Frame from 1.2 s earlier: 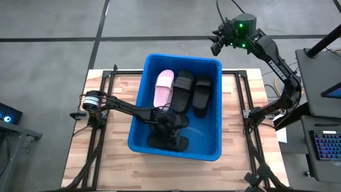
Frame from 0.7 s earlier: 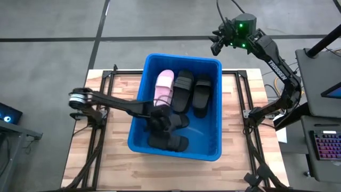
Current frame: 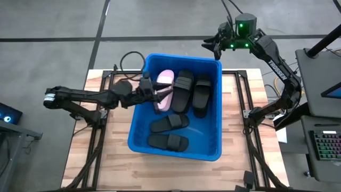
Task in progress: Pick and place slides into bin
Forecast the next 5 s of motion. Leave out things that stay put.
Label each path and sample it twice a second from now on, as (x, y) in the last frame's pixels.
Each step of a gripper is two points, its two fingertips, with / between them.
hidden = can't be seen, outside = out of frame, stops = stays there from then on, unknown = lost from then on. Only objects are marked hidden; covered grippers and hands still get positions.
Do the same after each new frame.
robot's left gripper: (168, 82)/(169, 86) (149, 92)/(149, 92) (131, 103)/(131, 103) (127, 107)/(127, 107) (130, 108)/(130, 108) (130, 108)/(130, 108) (130, 106)/(130, 106) (130, 105)/(130, 105) (130, 105)/(130, 105) (131, 106)/(131, 106) (133, 108)/(133, 108)
robot's right gripper: (201, 45)/(203, 42) (200, 46)/(202, 44) (194, 54)/(196, 50) (191, 58)/(192, 55) (175, 86)/(174, 81) (195, 94)/(195, 92) (217, 96)/(217, 94) (224, 99)/(223, 97) (226, 101)/(226, 100) (218, 107)/(218, 107) (218, 114)/(218, 114)

